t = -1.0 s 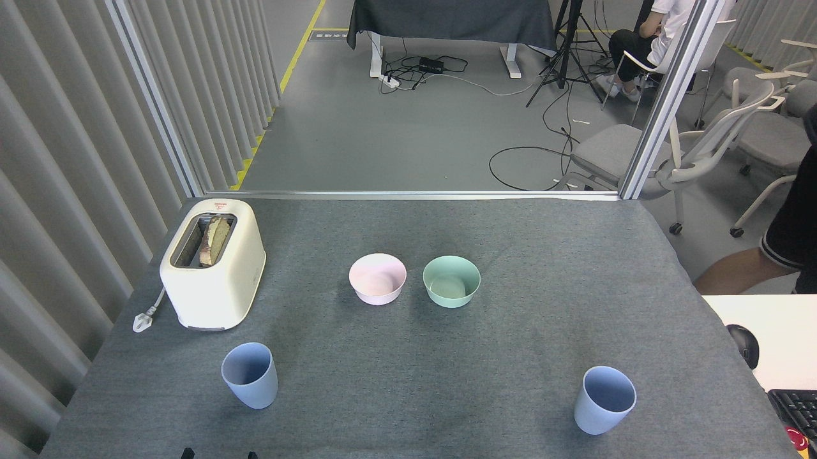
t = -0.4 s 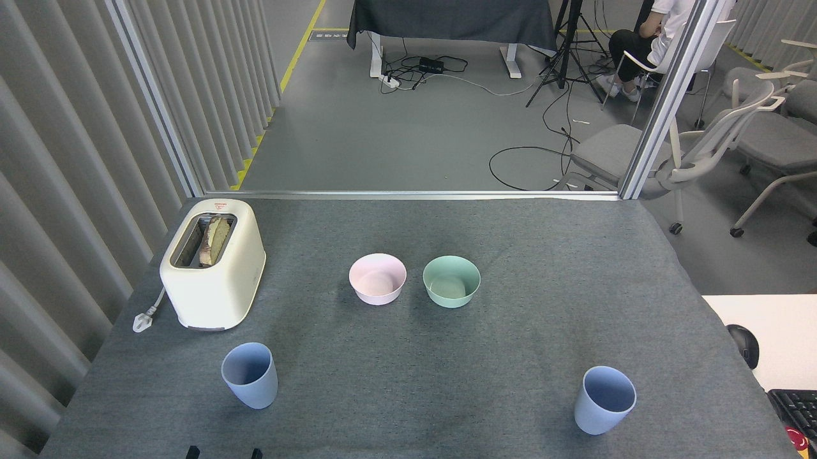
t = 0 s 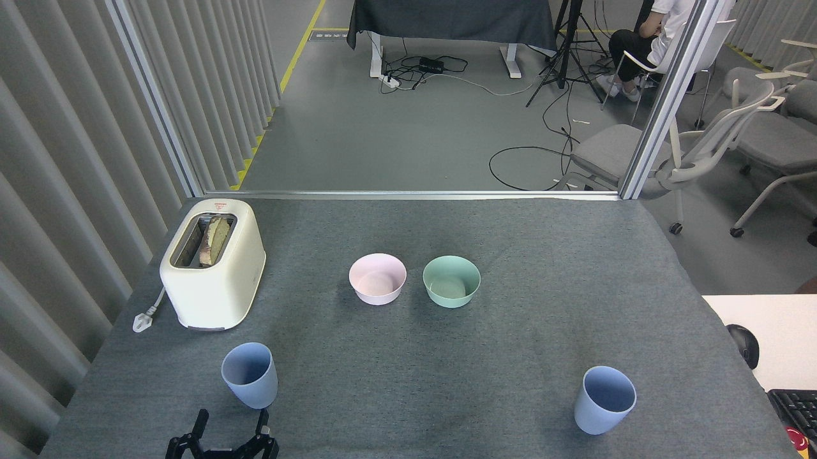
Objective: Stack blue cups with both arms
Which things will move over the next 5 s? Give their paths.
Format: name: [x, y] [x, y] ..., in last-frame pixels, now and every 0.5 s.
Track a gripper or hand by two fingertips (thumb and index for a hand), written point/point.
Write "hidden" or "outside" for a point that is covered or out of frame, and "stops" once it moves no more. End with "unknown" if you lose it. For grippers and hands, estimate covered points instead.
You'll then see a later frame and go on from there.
blue cup: [250, 375] [250, 375] [250, 375] [253, 374] [327, 355] [396, 377] [397, 385] stops
human hand: outside outside [809, 181]/[789, 194] [804, 176]/[785, 191] [782, 172]/[762, 186] [789, 173]/[768, 187] [789, 173]/[766, 189] [799, 173]/[768, 191] [779, 167]/[747, 183] [767, 165]/[734, 178] [727, 171]/[702, 182]
robot's left gripper: [217, 412]/[271, 414] [229, 390]/[281, 392] [233, 376]/[284, 378] [249, 359]/[282, 360] [326, 335]/[359, 346] [398, 358]/[430, 376] [395, 366]/[431, 385] [387, 370]/[431, 394] [373, 393]/[418, 417] [261, 453]/outside [206, 452]/[264, 456]
robot's right gripper: outside outside outside outside outside outside outside outside outside outside [653, 447]/[598, 449]

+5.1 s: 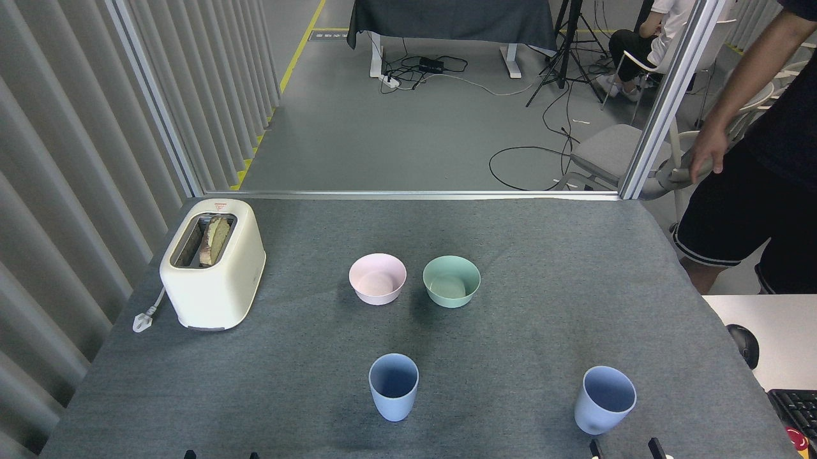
blue cup: [604, 399] [604, 399] [604, 399] [598, 387] [538, 338] [395, 328] [397, 354] [397, 364] [394, 374] stops
human hand: [717, 172]/[694, 184] [717, 171]/[687, 186] [790, 124]/[774, 143] [816, 130]/[806, 146] [815, 130]/[803, 149] [814, 132]/[797, 149] [813, 133]/[794, 151] [813, 134]/[792, 152] [814, 136]/[793, 153] [811, 138]/[789, 155] [744, 184]/[723, 205]
robot's right gripper: [648, 435]/[593, 438] [626, 412]/[574, 420] [623, 391]/[571, 399] [610, 376]/[574, 381] [546, 290]/[513, 296] [398, 307]/[362, 325] [406, 324]/[368, 343] [410, 337]/[366, 359] [411, 319]/[357, 344] [574, 355]/[520, 362] outside

